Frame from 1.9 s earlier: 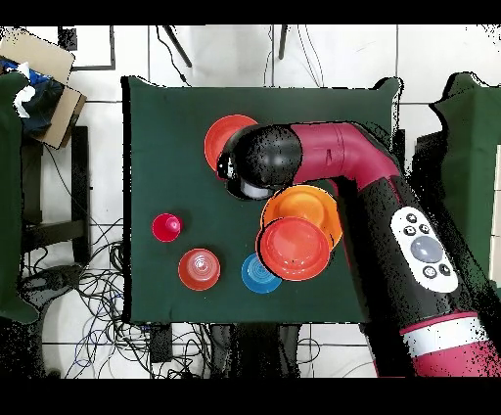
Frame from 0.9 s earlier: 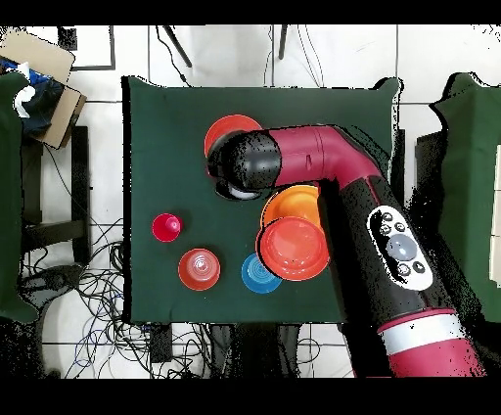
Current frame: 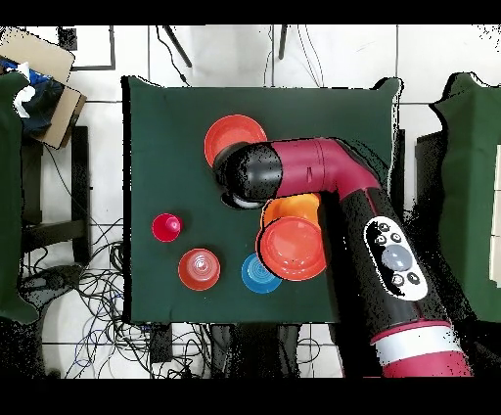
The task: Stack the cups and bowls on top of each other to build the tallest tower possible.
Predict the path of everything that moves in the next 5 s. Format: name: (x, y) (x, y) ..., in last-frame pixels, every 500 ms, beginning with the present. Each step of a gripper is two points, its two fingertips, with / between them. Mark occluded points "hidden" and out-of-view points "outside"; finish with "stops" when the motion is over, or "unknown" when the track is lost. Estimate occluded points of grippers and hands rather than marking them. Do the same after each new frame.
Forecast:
gripper: (238, 174)/(255, 176) (239, 182)/(256, 185) (234, 188)/(251, 190) (226, 201)/(243, 203) (228, 208)/(244, 211) (228, 208)/(244, 211) (222, 208)/(238, 211) (215, 218)/(230, 222) (203, 226)/(219, 231) (199, 230)/(215, 235) (194, 229)/(210, 235)

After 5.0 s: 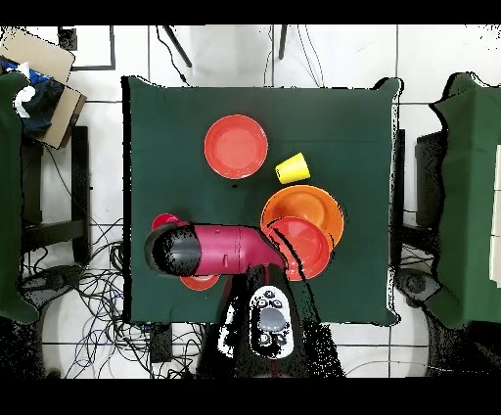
gripper: (194, 229)/(210, 235) (198, 231)/(213, 236) (201, 235)/(215, 240) (198, 237)/(212, 242) (187, 233)/(201, 240) (186, 233)/(200, 240) (191, 232)/(204, 238) (190, 235)/(204, 241) (184, 234)/(198, 240) (183, 230)/(196, 237) (187, 228)/(200, 235)

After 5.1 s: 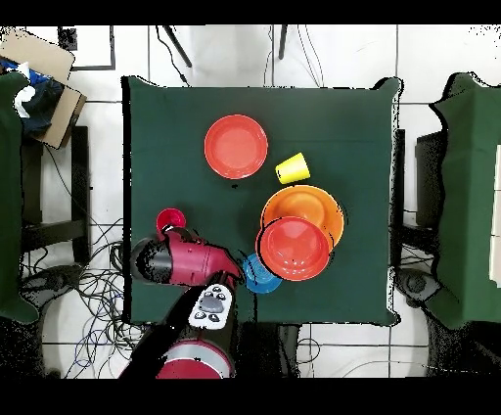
gripper: (187, 228)/(201, 235) (183, 232)/(196, 240) (173, 239)/(187, 246) (168, 243)/(181, 251) (171, 251)/(184, 258) (173, 257)/(186, 265) (176, 258)/(188, 265) (187, 260)/(198, 268) (190, 263)/(197, 268) (193, 266)/(193, 266) (185, 265)/(185, 265)

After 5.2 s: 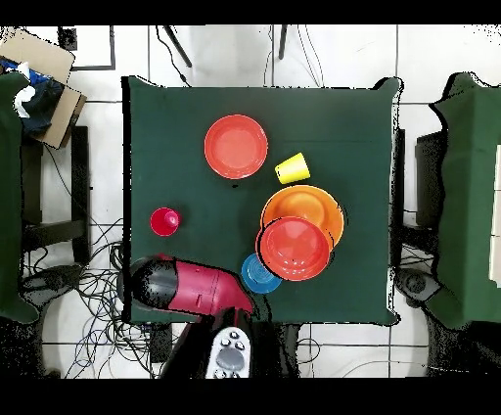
small red bowl: hidden hidden hidden hidden (266, 233) (271, 230) (277, 228) (286, 225) (298, 223) stops
gripper: (184, 269)/(184, 269) (184, 267)/(184, 267) (212, 241)/(212, 241) (243, 213)/(243, 213) (252, 209)/(252, 209) (252, 209)/(252, 209) (254, 208)/(254, 208) (270, 204)/(270, 204) (287, 198)/(288, 199) (279, 193)/(294, 202) (273, 190)/(289, 198)

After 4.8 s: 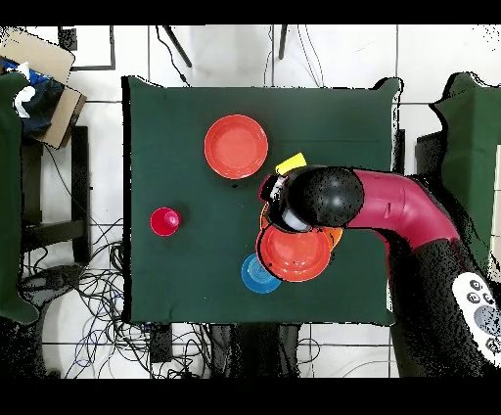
small red bowl: (298, 220) (291, 220) (284, 219) (288, 217) stops
large red bowl: (295, 250) (291, 258) (278, 272) (264, 279) stops
blue cup: hidden hidden (297, 241) hidden hidden (308, 244) (308, 244) (308, 244) (308, 244) (308, 244) hidden
gripper: (275, 191)/(291, 199) (269, 191)/(286, 199) (223, 185)/(239, 189) (207, 187)/(223, 190) (217, 192)/(233, 196) (221, 194)/(236, 198) (225, 191)/(240, 196) (223, 184)/(239, 189) (224, 175)/(239, 180) (224, 173)/(238, 178) (213, 170)/(228, 175)

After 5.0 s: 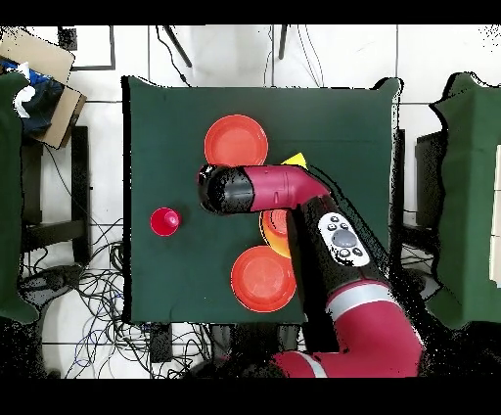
gripper: (213, 170)/(228, 175) (202, 162)/(218, 167) (203, 152)/(219, 157) (198, 131)/(214, 136) (193, 120)/(208, 125) (197, 120)/(211, 126) (199, 120)/(213, 126) (202, 125)/(216, 130) (207, 128)/(221, 134) (208, 133)/(222, 139) (210, 139)/(219, 143)

